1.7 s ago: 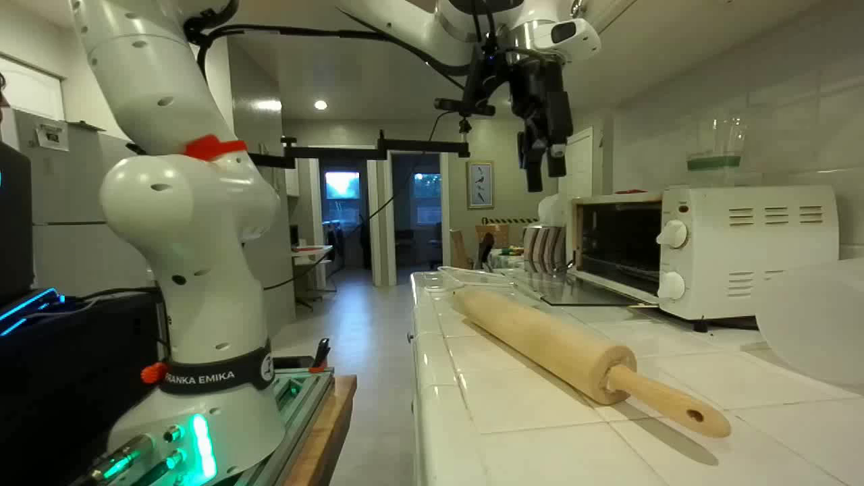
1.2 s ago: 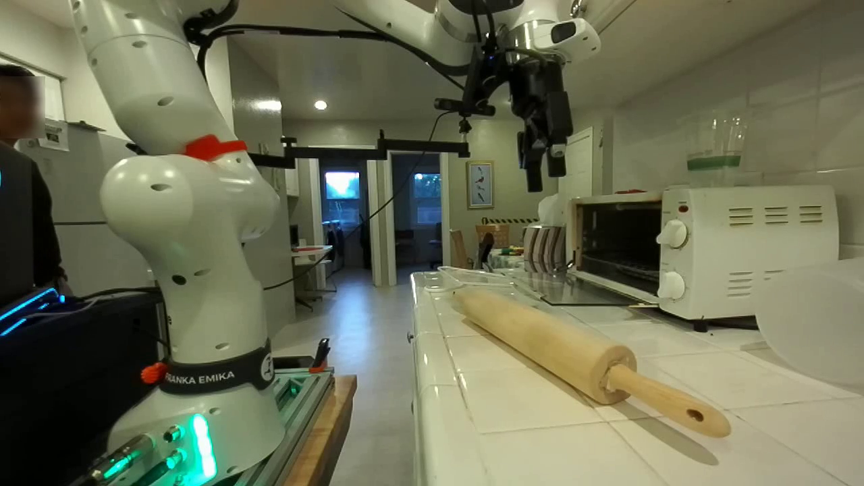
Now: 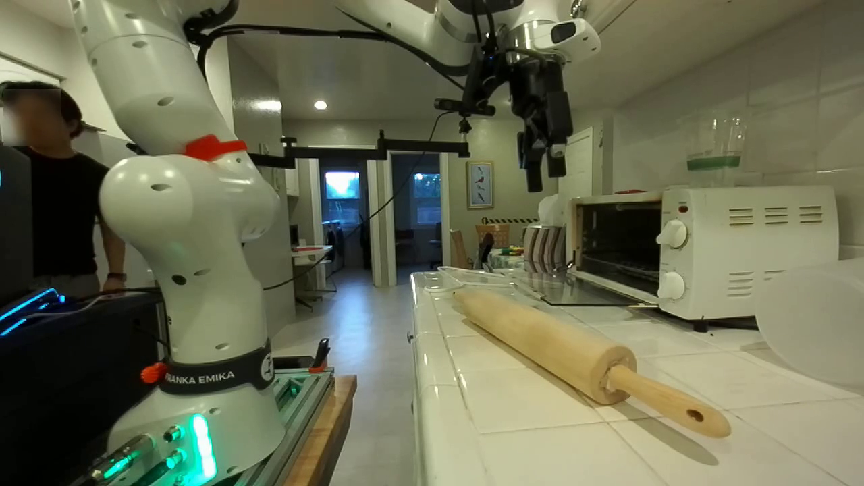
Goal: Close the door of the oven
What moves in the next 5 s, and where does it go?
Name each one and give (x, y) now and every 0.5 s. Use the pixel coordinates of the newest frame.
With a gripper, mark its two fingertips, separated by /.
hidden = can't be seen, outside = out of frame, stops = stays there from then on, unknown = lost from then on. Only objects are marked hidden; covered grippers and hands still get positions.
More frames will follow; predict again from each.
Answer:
gripper: (559, 176)/(538, 191) (547, 200)/(548, 209) (521, 212)/(545, 215) (521, 213)/(556, 208) (515, 214)/(550, 208) (524, 218)/(557, 208) (503, 235)/(534, 225) (478, 242)/(513, 234) (474, 271)/(512, 260) (485, 279)/(525, 264) (506, 274)/(543, 252)

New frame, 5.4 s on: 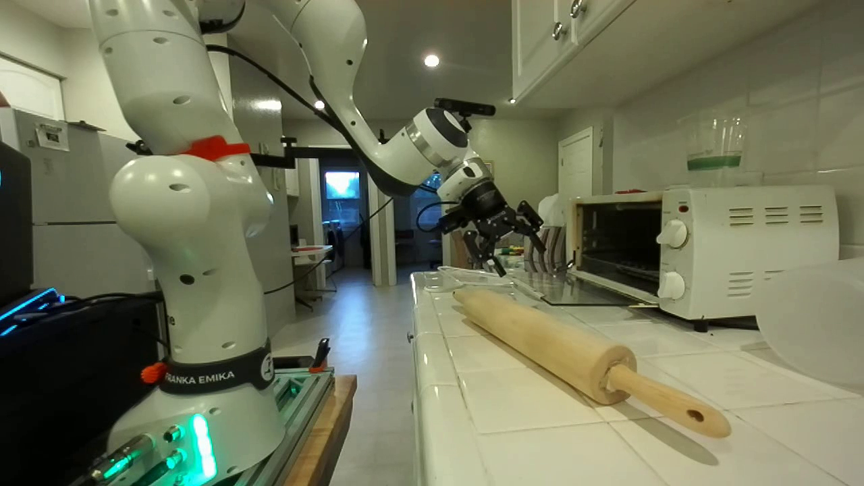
gripper: (507, 273)/(543, 251) (513, 272)/(547, 246) (517, 271)/(551, 245) (517, 271)/(548, 245) (512, 281)/(544, 256) (515, 282)/(548, 256) (518, 282)/(552, 256) (517, 284)/(551, 259) (519, 286)/(553, 261) (521, 283)/(554, 258) (523, 273)/(554, 246)

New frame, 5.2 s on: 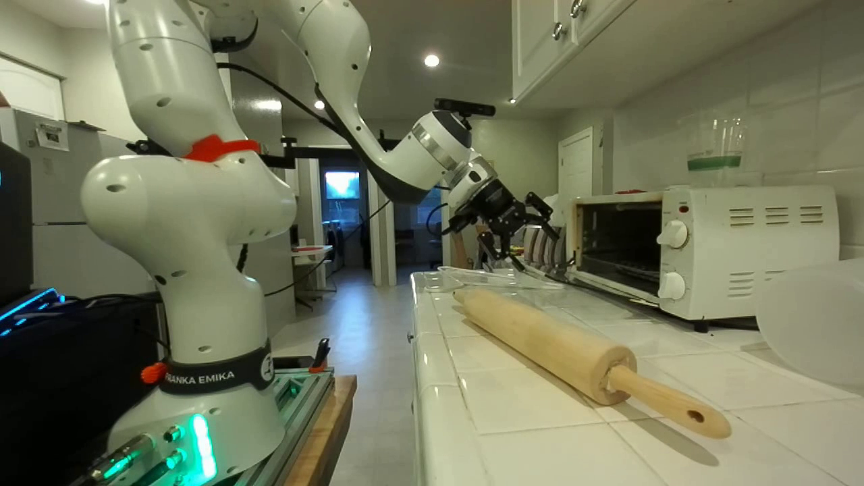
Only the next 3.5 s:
glass toaster oven door: (575, 282) (578, 278) (585, 269) (596, 257) (605, 250) (613, 244) stops
gripper: (525, 267)/(556, 239) (528, 257)/(557, 227) (542, 246)/(569, 214) (561, 232)/(588, 198) (581, 220)/(606, 185) (595, 210)/(620, 174) (577, 207)/(594, 176) (537, 207)/(552, 182)

